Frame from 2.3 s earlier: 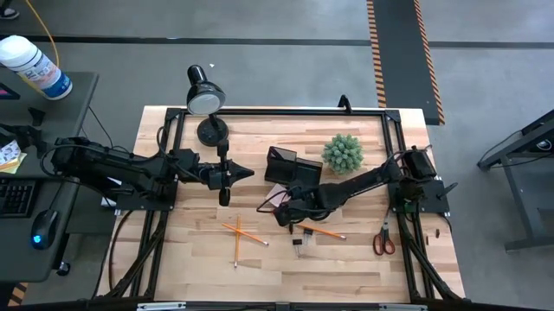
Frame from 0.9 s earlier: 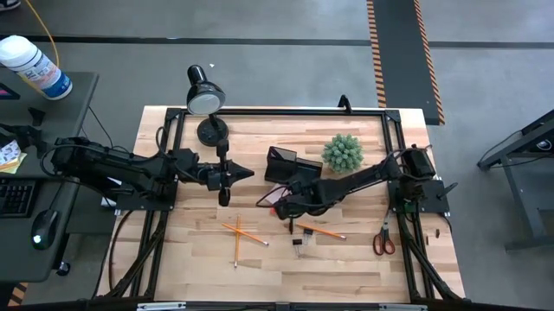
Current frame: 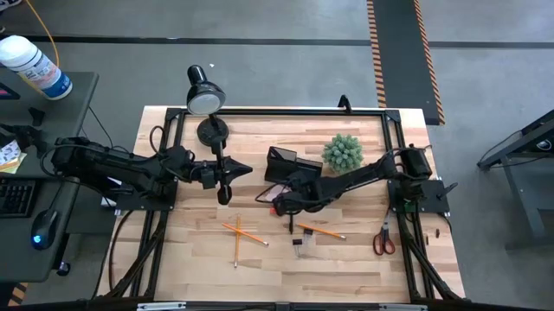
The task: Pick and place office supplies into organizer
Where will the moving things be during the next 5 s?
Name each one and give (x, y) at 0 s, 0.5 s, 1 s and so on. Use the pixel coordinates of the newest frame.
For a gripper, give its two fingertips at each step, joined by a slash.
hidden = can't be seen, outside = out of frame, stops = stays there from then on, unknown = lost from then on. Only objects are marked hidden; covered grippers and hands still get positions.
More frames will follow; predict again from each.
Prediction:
black pen: (291, 215) (291, 215) (291, 215) (291, 215) (291, 215) (291, 215) (291, 215) (298, 216) (299, 215) hidden (289, 153)
orange pencil: (320, 231) (320, 231) (320, 231) (320, 231) (320, 231) (320, 231) (320, 231) (334, 231) stops
black binder clip: (307, 234) (307, 234) (307, 234) (307, 234) (307, 234) (307, 234) (307, 234) (323, 233) (329, 233) stops
robot's left gripper: (253, 170)/(253, 171) (253, 171)/(253, 171) (253, 171)/(253, 171) (253, 172)/(253, 172) (253, 181)/(253, 182) (249, 187)/(249, 187) (251, 183)/(251, 183) stops
robot's right gripper: (288, 196)/(295, 194) (287, 196)/(293, 193) (288, 204)/(294, 201) (289, 204)/(295, 201) (288, 202)/(295, 199) (290, 206)/(296, 203) (289, 207)/(296, 204) (293, 211)/(295, 211) (290, 209)/(291, 209) (294, 181)/(294, 180) (285, 145)/(285, 145)

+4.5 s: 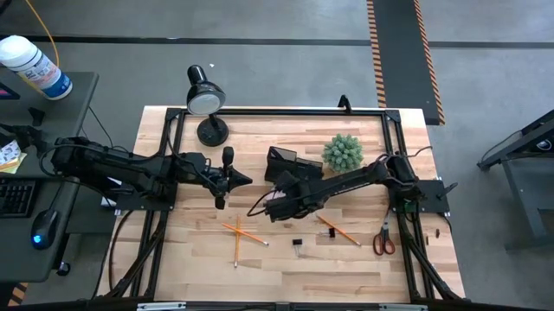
black pen: hidden (289, 153) (287, 144) (283, 143) (281, 147) (280, 155) stops
robot's left gripper: (252, 181)/(252, 182) (252, 182)/(252, 182) (251, 183)/(251, 183) (251, 183)/(251, 183) (251, 183)/(251, 183) (251, 183)/(251, 183) (251, 183)/(251, 183) (252, 182)/(252, 182) (253, 180)/(253, 181) (252, 190)/(252, 191) (245, 199)/(245, 199)
robot's right gripper: (294, 181)/(294, 180) (285, 145)/(285, 145) (287, 136)/(288, 136) (282, 136)/(283, 135) (279, 136)/(280, 135) (273, 139)/(281, 136) (274, 152)/(281, 148) (285, 178)/(290, 172) (302, 200)/(305, 193) (309, 202)/(312, 195) (323, 210)/(325, 203)

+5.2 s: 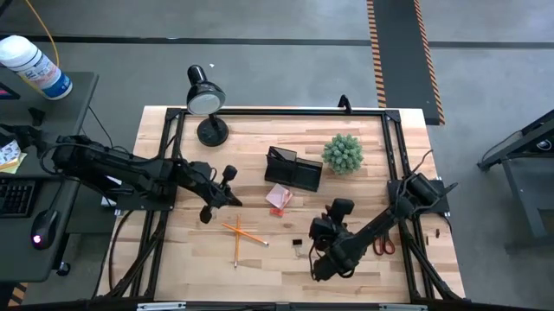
robot's right gripper: (323, 212)/(326, 205) (338, 216)/(341, 209) (334, 224)/(338, 217) (346, 232)/(350, 225) (344, 235)/(348, 229) (338, 235)/(342, 229) (339, 234)/(343, 228) (352, 244)/(356, 238) (356, 248)/(361, 242) stops

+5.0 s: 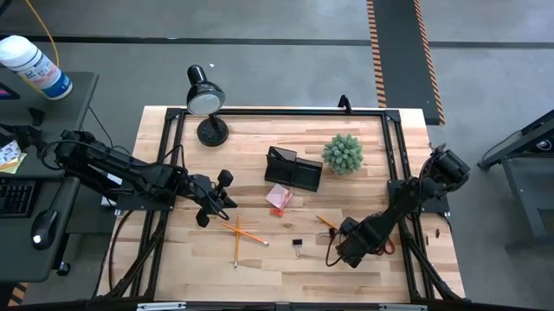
orange pencil: (338, 231) (338, 231) (338, 230) (337, 229) (336, 223) (332, 216) (321, 207) (312, 200) (302, 195) (286, 193) (276, 201)
robot's left gripper: (236, 206)/(236, 206) (236, 206)/(236, 206) (236, 206)/(236, 206) (236, 206)/(236, 206) (236, 206)/(236, 206) (236, 206)/(236, 206) (236, 206)/(236, 206) (244, 205)/(244, 205) stops
robot's right gripper: (359, 249)/(363, 243) (358, 248)/(362, 243) (359, 247)/(360, 246) (360, 244)/(360, 244) (361, 238)/(361, 237) (354, 233)/(354, 233) (344, 223)/(344, 223) (338, 216)/(338, 216) (323, 207)/(323, 207) (306, 198)/(306, 198) (295, 203)/(295, 203)

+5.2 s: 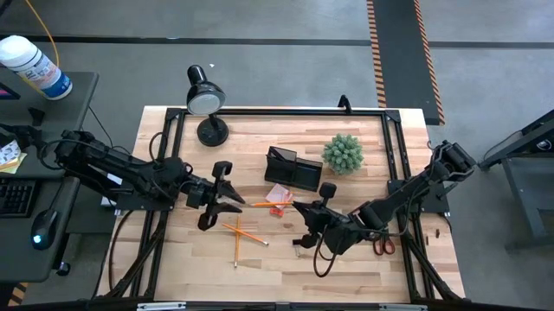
orange pencil: (272, 204) (267, 199) (264, 199) (263, 197) (262, 198) (261, 200) (261, 201) stops
robot's left gripper: (245, 205)/(243, 212) (257, 203)/(253, 218) (260, 209)/(256, 221) (257, 212)/(253, 223) (262, 212)/(258, 223) (268, 195)/(265, 207) (265, 200)/(263, 212) (262, 202)/(259, 214) (258, 203)/(255, 216) (257, 203)/(254, 216) (256, 207)/(256, 210)
robot's right gripper: (293, 203)/(293, 203) (286, 197)/(286, 197) (285, 198)/(285, 198) (283, 198)/(283, 198) (285, 193)/(285, 193) (282, 194)/(282, 194) (280, 197)/(280, 197) stops

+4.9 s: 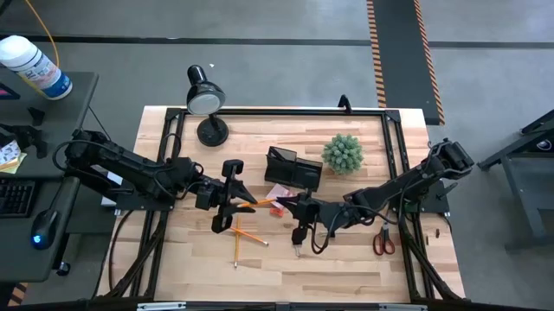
orange pencil: (258, 203) (257, 205) (258, 204) (262, 187) (267, 161) (270, 152) (274, 153) (277, 154) (280, 155) hidden hidden
robot's left gripper: (257, 205)/(255, 212) (256, 209)/(256, 210) (257, 208)/(256, 209) (263, 199)/(263, 199) (271, 153)/(271, 154) (283, 156)/(283, 157) (287, 154)/(287, 154) (285, 152)/(285, 152) (291, 154)/(290, 159) (294, 155)/(291, 165) (293, 156)/(290, 164)
robot's right gripper: (276, 199)/(276, 199) (276, 200)/(276, 200) (278, 201)/(280, 193) (297, 201)/(302, 190) (303, 215)/(307, 206) (300, 218)/(303, 209) (300, 217)/(303, 209) (300, 216)/(304, 208) (300, 215)/(304, 207) (300, 216)/(304, 208) (299, 209)/(302, 201)

